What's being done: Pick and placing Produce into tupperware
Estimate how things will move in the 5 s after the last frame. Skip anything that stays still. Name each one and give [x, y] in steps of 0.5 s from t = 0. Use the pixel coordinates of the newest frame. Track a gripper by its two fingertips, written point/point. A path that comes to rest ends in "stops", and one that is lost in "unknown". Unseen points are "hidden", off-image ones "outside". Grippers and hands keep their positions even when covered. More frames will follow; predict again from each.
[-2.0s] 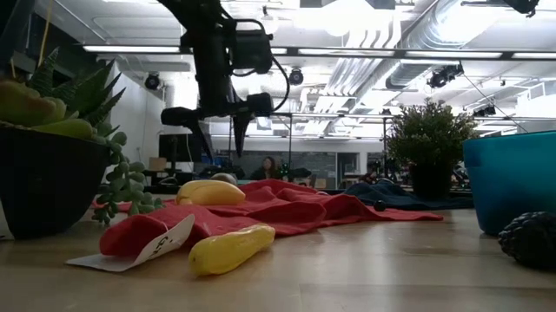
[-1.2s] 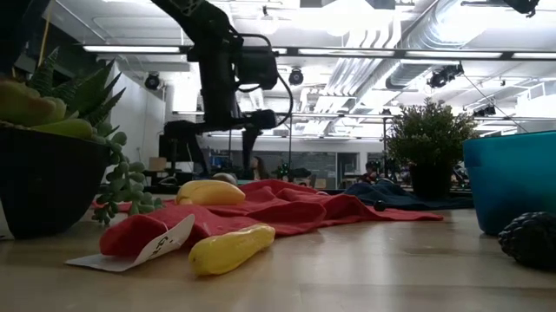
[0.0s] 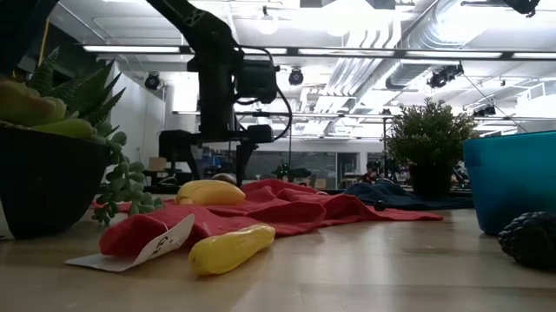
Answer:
round brown fruit: [222, 185] [221, 185] [223, 185] [224, 185] [227, 185] [228, 185] [227, 185] [227, 185] [227, 185] [236, 178] [265, 140]
robot's left gripper: [204, 177]/[238, 175] [208, 176]/[235, 175] [212, 176]/[237, 175] [213, 176]/[239, 175] [215, 176]/[241, 174] [212, 178]/[245, 175] [213, 181]/[241, 179] [213, 182]/[240, 181] [214, 182]/[241, 181] [227, 172]/[253, 168] [255, 136]/[278, 129]

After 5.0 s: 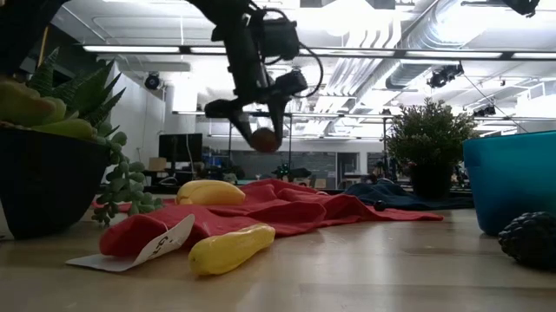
round brown fruit: [265, 140] [265, 122] [262, 104] [253, 74] [241, 49] hidden hidden hidden hidden hidden hidden
robot's left gripper: [255, 136]/[278, 129] [255, 119]/[276, 111] [252, 102]/[272, 92] [245, 72]/[262, 59] [234, 50]/[247, 35] [223, 36]/[233, 20] [223, 17]/outside outside outside outside outside
robot's right gripper: outside outside outside outside outside/[447, 21] outside/[427, 27] outside/[422, 16] outside/[402, 2] outside outside/[352, 18] outside/[348, 23]

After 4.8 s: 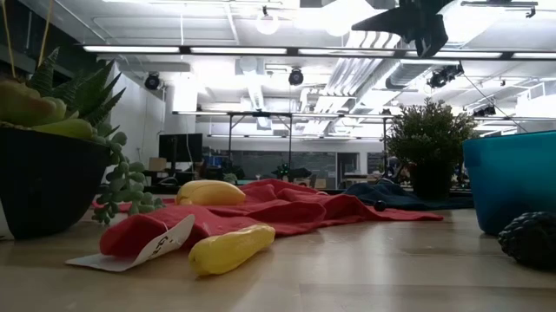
robot's right gripper: outside/[350, 25] outside/[338, 0] outside outside outside outside outside outside outside stops

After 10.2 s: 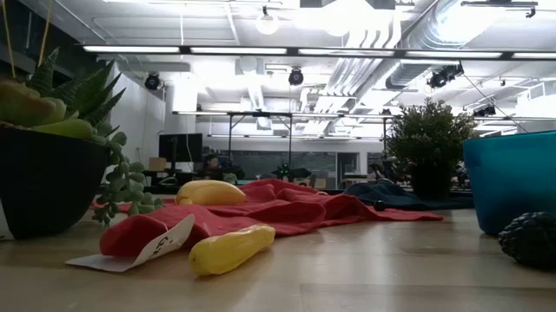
robot's right gripper: outside outside outside outside outside/[455, 2] outside/[497, 33] [541, 24]/[539, 65] outside outside outside outside

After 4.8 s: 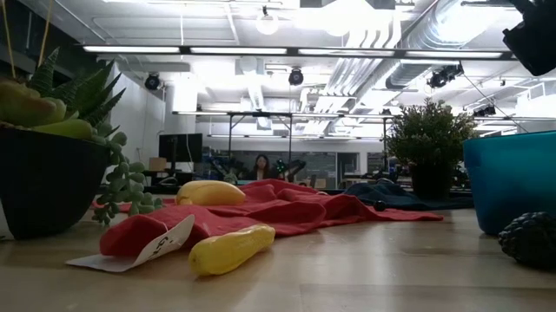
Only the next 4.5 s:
robot's left gripper: outside outside outside [142, 5]/outside [144, 81]/[151, 70] [164, 95]/[172, 80] [166, 120]/[173, 110] [179, 144]/[185, 139] [176, 147]/[184, 142] [183, 148]/[192, 138]
robot's right gripper: outside outside outside [426, 14]/[444, 59] [395, 18]/[414, 61] [384, 23]/[403, 64] [377, 20]/[398, 61] [367, 25]/[388, 64] [362, 25]/[383, 64] [390, 30]/[403, 62]

